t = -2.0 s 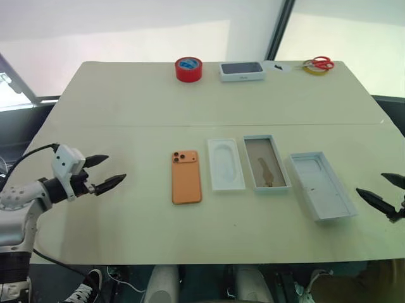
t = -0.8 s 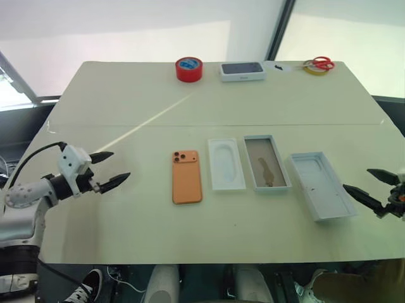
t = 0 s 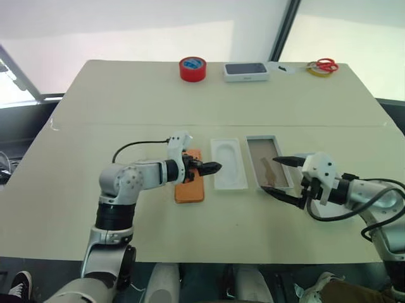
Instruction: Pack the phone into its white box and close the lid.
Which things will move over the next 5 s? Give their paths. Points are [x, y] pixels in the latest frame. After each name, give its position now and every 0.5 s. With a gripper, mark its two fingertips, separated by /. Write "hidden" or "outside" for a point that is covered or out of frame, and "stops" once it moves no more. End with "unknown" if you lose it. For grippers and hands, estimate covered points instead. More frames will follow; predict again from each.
white insert tray: [229, 165] [229, 165] [230, 165] [229, 165] [221, 156] [213, 139] [223, 133] [234, 150] [240, 162] stops
white box base with brown interior: [270, 164] [270, 164] [270, 164] [270, 164] [270, 164] [271, 164] [238, 161] stops
left gripper: [214, 163]/[222, 166] [230, 163]/[234, 164] [227, 163]/[230, 161] [217, 164]/[219, 163] [207, 156]/[210, 155] [201, 141]/[202, 140] [209, 135]/[211, 133] [220, 150]/[223, 148] [228, 159]/[231, 158] [229, 150]/[234, 148] [190, 135]/[198, 146]
right gripper: [272, 159]/[261, 187] [275, 158]/[263, 185] [277, 158]/[264, 185] [276, 161]/[264, 189] [267, 178]/[261, 201] [262, 186]/[259, 190] [228, 184]/[226, 189] [265, 169]/[259, 193] [283, 163]/[272, 186] [279, 154]/[266, 175] [246, 150]/[244, 156]

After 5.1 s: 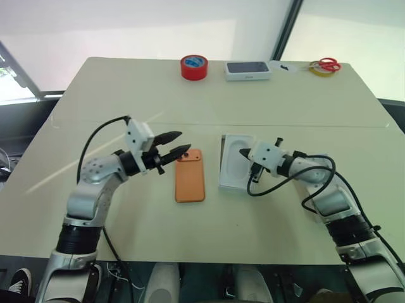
orange phone: [190, 176] [187, 176] [182, 177] [185, 176] [187, 176] [186, 176] [182, 175] [178, 172] [176, 169] [176, 167] [181, 163]
white insert tray: [238, 162] [232, 162] [228, 162] [231, 163] [233, 163] [234, 163] [233, 164] [231, 164] [230, 163] [233, 163] [235, 163]
white box base with brown interior: [237, 163] [232, 164] [228, 163] [231, 164] [233, 165] [234, 165] [233, 166] [231, 166] [230, 165] [233, 165] [235, 165]
white box lid with orange phone picture: [327, 187] [323, 187] [316, 182] [320, 185] [322, 186] [321, 187] [319, 187] [317, 185] [316, 184] [321, 186] [323, 187]
left gripper: [182, 133]/[191, 145] [175, 149]/[182, 162] [150, 165]/[158, 171] [164, 177]/[169, 176] [174, 176]/[179, 174] [180, 177]/[186, 175] [186, 176]/[191, 174] [183, 174]/[187, 171] [180, 171]/[183, 169] [181, 170]/[184, 168] [185, 166]/[188, 165]
right gripper: [240, 150]/[239, 152] [223, 173]/[223, 175] [212, 148]/[212, 150] [197, 167]/[197, 169] [200, 172]/[200, 174] [199, 172]/[199, 175] [196, 171]/[195, 174] [194, 167]/[192, 171] [199, 166]/[196, 175] [225, 180]/[225, 201] [233, 185]/[233, 198]

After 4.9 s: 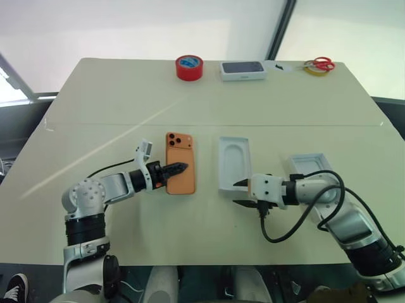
orange phone: [180, 163] [183, 156] [192, 133] [189, 148] [200, 150] [202, 154] [202, 155] [201, 157] [204, 157] [235, 165] [256, 172]
white insert tray: [235, 163] [229, 162] [202, 156] [202, 156] [202, 156] [202, 156] [201, 156] hidden hidden hidden hidden
white box base with brown interior: [235, 165] [229, 164] [202, 157] [202, 157] [202, 157] [202, 157] [201, 158] [201, 158] [204, 158] [236, 167] [257, 174]
left gripper: [185, 167]/[188, 165] [188, 160]/[191, 157] [196, 136]/[199, 134] [193, 151]/[196, 150] [204, 153]/[207, 151] [204, 151]/[208, 150] [192, 151]/[198, 149] [171, 149]/[176, 146] [187, 156]/[189, 154] [216, 166]/[218, 164] [237, 172]/[239, 170]
right gripper: [233, 184]/[232, 201] [229, 185]/[228, 189] [201, 179]/[201, 183] [226, 162]/[222, 186] [240, 158]/[234, 181] [240, 160]/[233, 182] [236, 160]/[230, 179] [230, 160]/[226, 170] [227, 159]/[227, 162] [252, 164]/[252, 167] [274, 172]/[274, 175]

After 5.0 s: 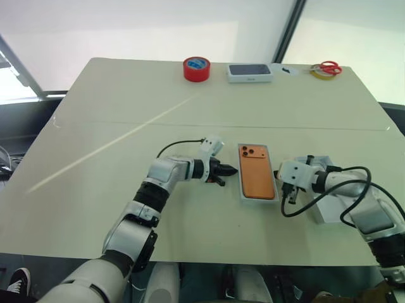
white box lid with orange phone picture: [328, 190] [328, 189] [332, 188] [334, 188] [337, 189] [336, 187] [322, 171] [271, 108] [216, 160] [218, 166] [230, 161]
left gripper: [237, 172]/[239, 170] [225, 165]/[229, 168] [191, 146]/[201, 161] [178, 153]/[182, 179] [187, 160]/[190, 189] [186, 164]/[192, 192] [186, 160]/[193, 187] [190, 151]/[198, 174] [194, 151]/[197, 155] [209, 164]/[211, 166] [223, 159]/[225, 161]
right gripper: [274, 172]/[274, 175] [283, 171]/[280, 178] [305, 163]/[294, 182] [313, 189]/[306, 195] [308, 194]/[303, 195] [305, 189]/[302, 189] [298, 170]/[296, 169] [256, 113]/[254, 111] [210, 160]/[208, 158] [216, 160]/[213, 158] [231, 150]/[229, 148]

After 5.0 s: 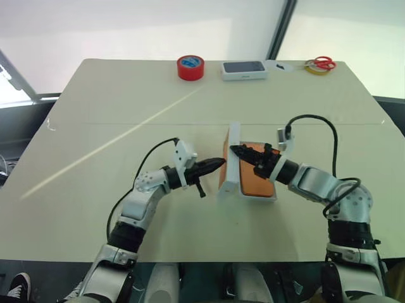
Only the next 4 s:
white box lid with orange phone picture: [231, 161] [248, 167] [252, 169] [261, 170] [261, 170] [263, 170] [267, 171] [266, 172] [264, 173]
left gripper: [224, 159]/[226, 161] [237, 160]/[238, 162] [215, 157]/[216, 158] [238, 166]/[239, 168] [236, 168]/[237, 170] [238, 169]/[240, 171] [245, 162]/[247, 164] [248, 158]/[250, 159] [253, 160]/[255, 161]
right gripper: [232, 149]/[230, 147] [282, 151]/[278, 148] [282, 153]/[280, 151] [278, 157]/[277, 154] [281, 154]/[279, 152] [283, 166]/[281, 163] [287, 175]/[285, 172] [282, 170]/[280, 167] [276, 169]/[274, 167]

